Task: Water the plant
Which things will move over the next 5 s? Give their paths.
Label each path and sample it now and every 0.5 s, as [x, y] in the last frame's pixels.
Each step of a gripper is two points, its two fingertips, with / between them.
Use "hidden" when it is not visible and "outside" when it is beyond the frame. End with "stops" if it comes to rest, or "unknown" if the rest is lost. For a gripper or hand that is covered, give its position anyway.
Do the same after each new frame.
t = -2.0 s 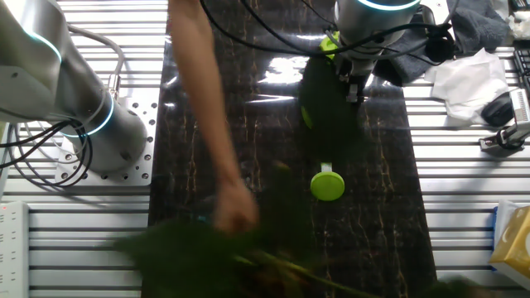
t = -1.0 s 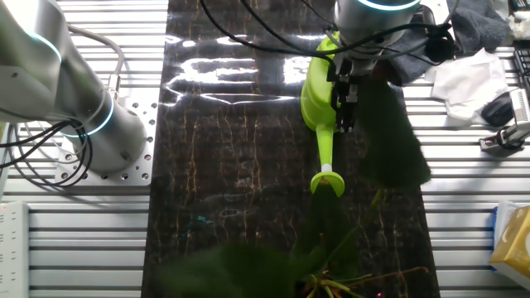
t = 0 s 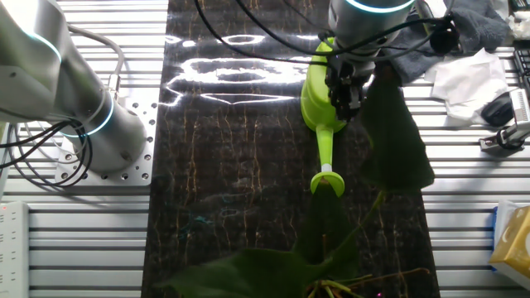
gripper: [331, 94]/[340, 119] [335, 107]/[336, 108] stops

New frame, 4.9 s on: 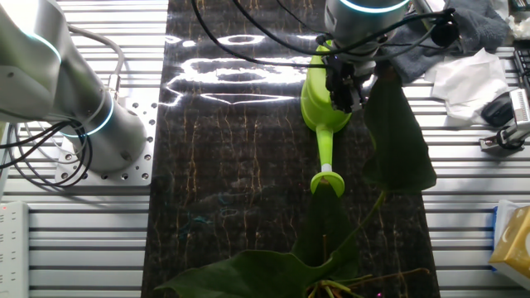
gripper: [336, 105]/[336, 105] [336, 102]/[336, 102] [338, 99]/[338, 99] [347, 90]/[347, 90] [358, 80]/[358, 80] [359, 73]/[364, 79] [356, 69]/[369, 80] [352, 58]/[387, 74] [352, 61]/[393, 70] [353, 65]/[393, 74] [351, 60]/[399, 75]

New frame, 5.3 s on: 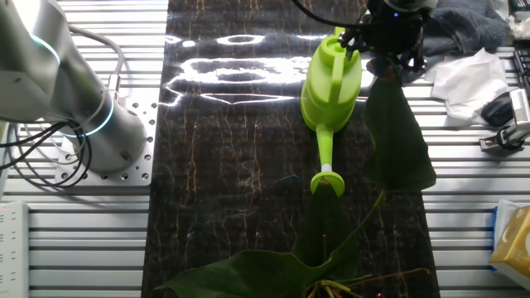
gripper: [349, 59]/[396, 76] [349, 60]/[397, 76] [350, 61]/[399, 74] [352, 64]/[393, 74] [343, 57]/[391, 70] [329, 56]/[375, 69] [329, 57]/[375, 69] [328, 59]/[374, 72] stops

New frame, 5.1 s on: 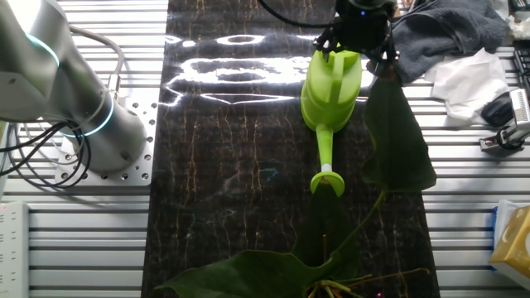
gripper: [327, 61]/[374, 70] [327, 59]/[373, 70] [324, 54]/[369, 65] [318, 56]/[363, 66] [318, 57]/[364, 68] [317, 62]/[362, 71] [315, 64]/[358, 74] [318, 67]/[354, 75] [319, 68]/[354, 76] [319, 68]/[354, 76] [322, 68]/[349, 75]

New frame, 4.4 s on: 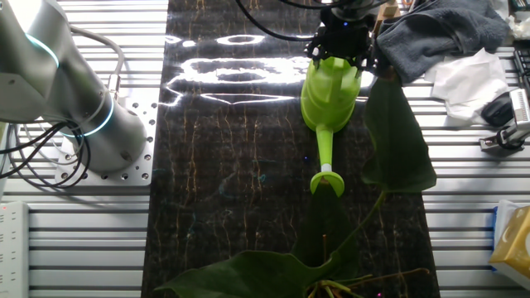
green watering can: [330, 103] [330, 102] [330, 102] [329, 101] [327, 101] [335, 94] [342, 88] [339, 83] [337, 81] [334, 81] [332, 81]
gripper: [319, 68]/[354, 76] [320, 68]/[351, 75] [325, 69]/[348, 74] [332, 71]/[340, 72] [332, 71]/[340, 72] [341, 61]/[350, 62] [344, 56]/[353, 57] [343, 50]/[351, 52] stops

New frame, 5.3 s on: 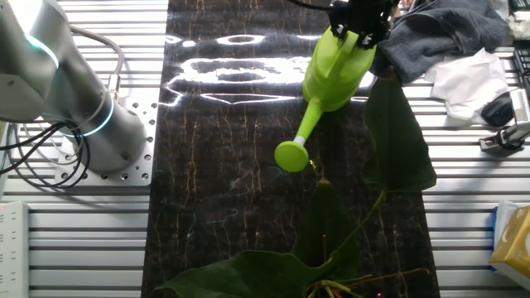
green watering can: [330, 81] [329, 81] [330, 81] [331, 82] [333, 82] [338, 84] [340, 84] stops

